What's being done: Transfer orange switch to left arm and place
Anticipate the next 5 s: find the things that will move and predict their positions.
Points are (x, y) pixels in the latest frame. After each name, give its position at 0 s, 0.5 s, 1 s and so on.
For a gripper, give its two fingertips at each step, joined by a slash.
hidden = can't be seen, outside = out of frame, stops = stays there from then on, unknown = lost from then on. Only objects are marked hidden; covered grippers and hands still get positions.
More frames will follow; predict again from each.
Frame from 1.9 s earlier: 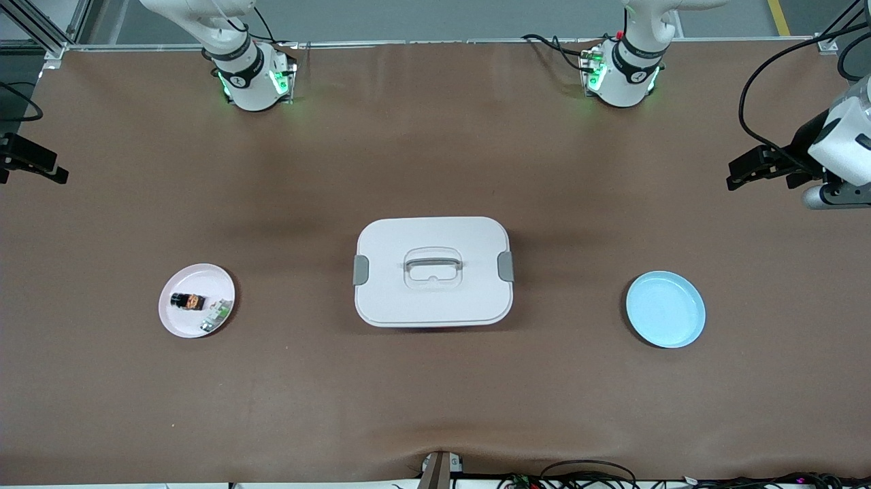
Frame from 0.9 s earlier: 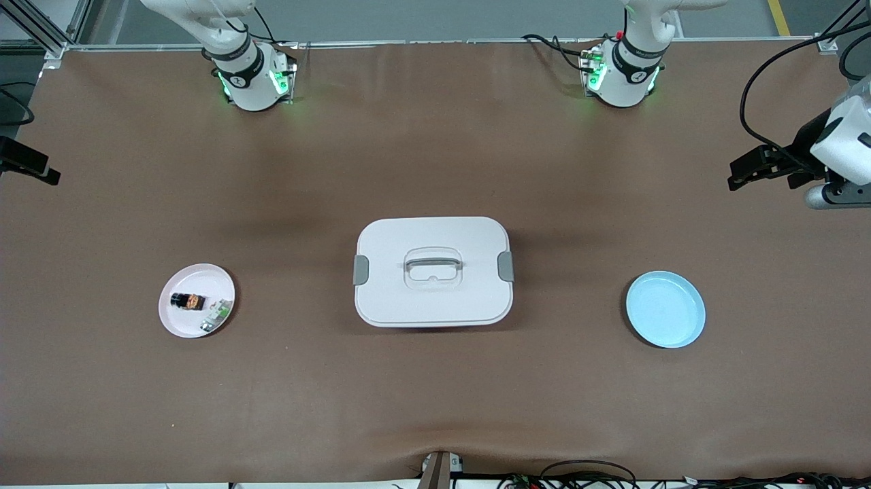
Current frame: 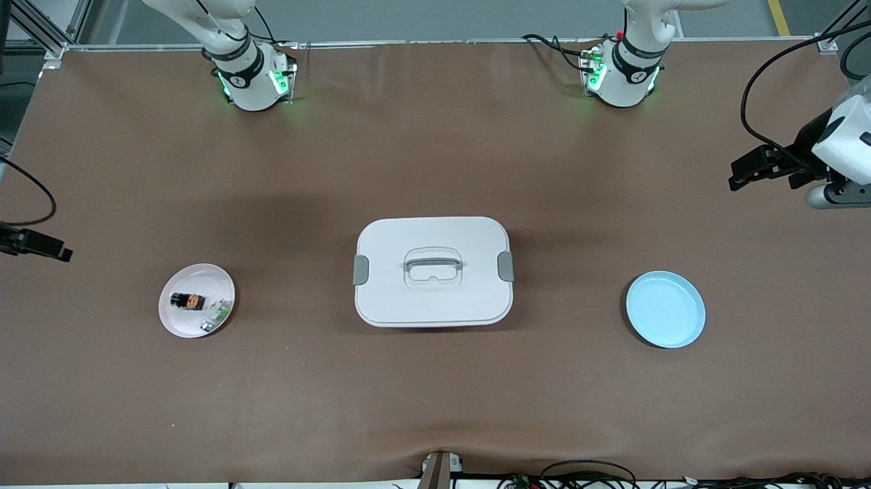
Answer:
orange and black switch: (188, 302) (188, 302) (188, 302) (188, 302) (188, 302) (188, 302) (188, 302) (188, 302) (188, 300) (191, 289) (202, 277)
robot's right gripper: (21, 251)/(68, 257) (65, 277)/(107, 283) (110, 287)/(146, 292) (143, 293)/(176, 299) (158, 297)/(191, 304) (162, 297)/(194, 304) (169, 295)/(200, 302) (171, 295)/(202, 302) (176, 297)/(199, 302) (187, 283)/(208, 293) (194, 260)/(212, 278)

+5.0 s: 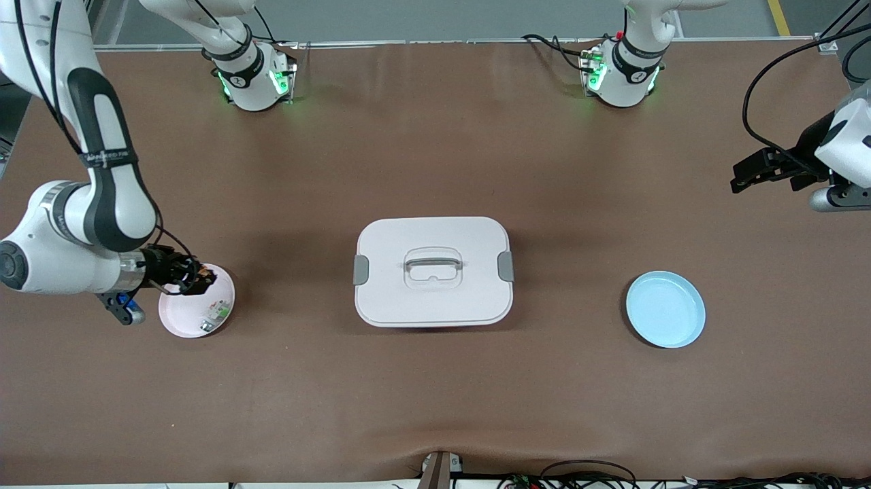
orange and black switch: (203, 277) (231, 257) (261, 243) (297, 233) (348, 222) (374, 221) (417, 232) (430, 232) (442, 232) (450, 232) (451, 232)
robot's left gripper: (735, 188)/(790, 186) (732, 188)/(787, 186) (669, 168)/(720, 178) (651, 177)/(683, 193) (565, 217)/(597, 232) (533, 224)/(565, 230) (484, 215)/(519, 216) (449, 217)/(482, 218) (428, 218)/(461, 216) (431, 221)/(454, 219) (433, 220)/(448, 220)
robot's right gripper: (195, 260)/(214, 278) (230, 237)/(243, 263) (265, 221)/(274, 252) (298, 206)/(306, 242) (354, 197)/(359, 235) (380, 194)/(384, 232) (421, 210)/(424, 245) (439, 211)/(441, 246) (454, 208)/(455, 243) stops

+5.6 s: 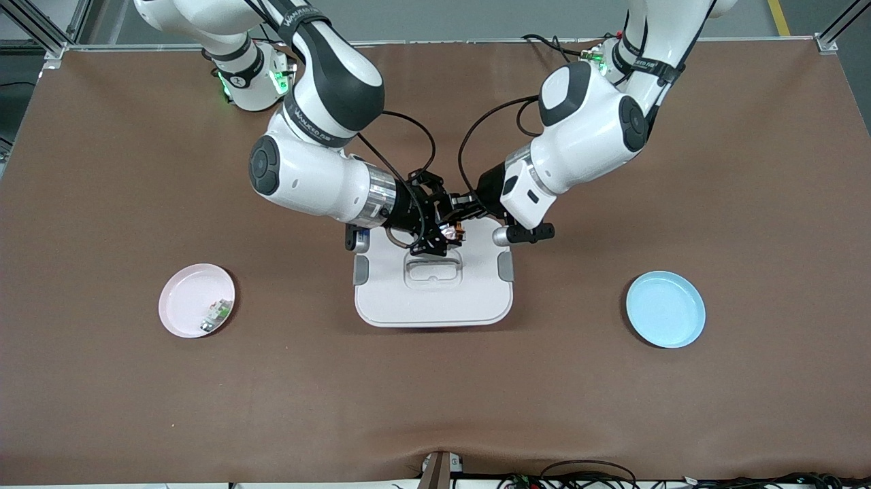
orange and black switch: (453, 232) (466, 236) (546, 244) (636, 252) (705, 261) (716, 274) (726, 286) (702, 296) (685, 305) (677, 307) (671, 306)
robot's left gripper: (434, 221)/(448, 220) (444, 226)/(457, 224) (518, 222)/(533, 221) (632, 230)/(648, 231) (688, 259)/(704, 258) (708, 286)/(722, 282) (721, 294)/(729, 283) (695, 309)/(698, 295) (680, 315)/(681, 301) (670, 316)/(670, 302) (664, 313)/(664, 299)
robot's right gripper: (456, 204)/(458, 242) (451, 202)/(453, 248) (410, 211)/(422, 253) (301, 215)/(334, 242) (183, 233)/(226, 245) (87, 239)/(137, 240) (29, 231)/(83, 232) (14, 227)/(70, 230) (14, 226)/(69, 229) (25, 203)/(79, 206) (21, 190)/(76, 192)

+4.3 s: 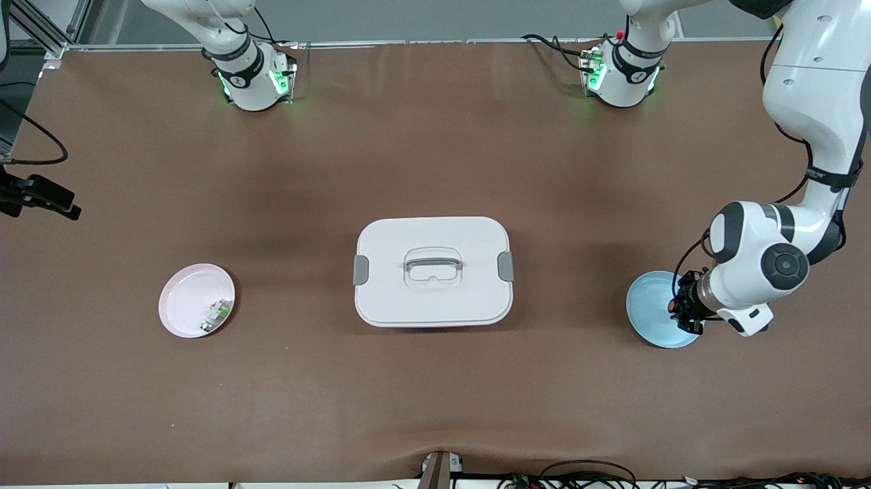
robot's left gripper: (675, 317)/(675, 303) (664, 313)/(664, 299) (666, 314)/(666, 300) (669, 325)/(669, 294) (674, 334)/(674, 298) (673, 326)/(680, 290) (675, 303)/(703, 278) (677, 298)/(715, 284) (709, 274)/(756, 264) (734, 251)/(786, 241) (739, 235)/(793, 228)
robot's right gripper: (21, 212)/(75, 215) (24, 193)/(78, 195) (14, 194)/(70, 197) outside/(54, 198) outside/(56, 199) (24, 192)/(76, 193) (21, 192)/(74, 194) (10, 194)/(66, 198) stops

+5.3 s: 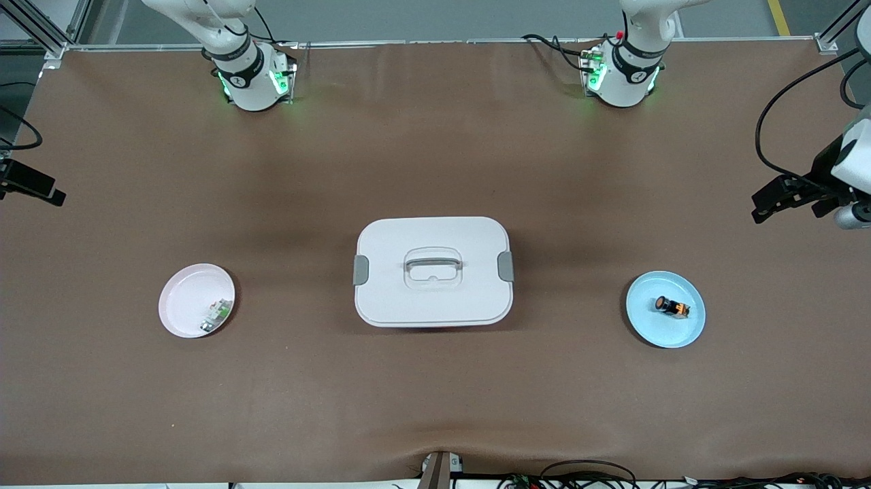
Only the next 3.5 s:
robot's left gripper: (757, 219)/(812, 214) (751, 218)/(806, 213) (740, 217)/(794, 213) (738, 195)/(792, 192) (743, 162)/(798, 160) (751, 170)/(807, 168) (748, 184)/(804, 181) (750, 182)/(806, 179)

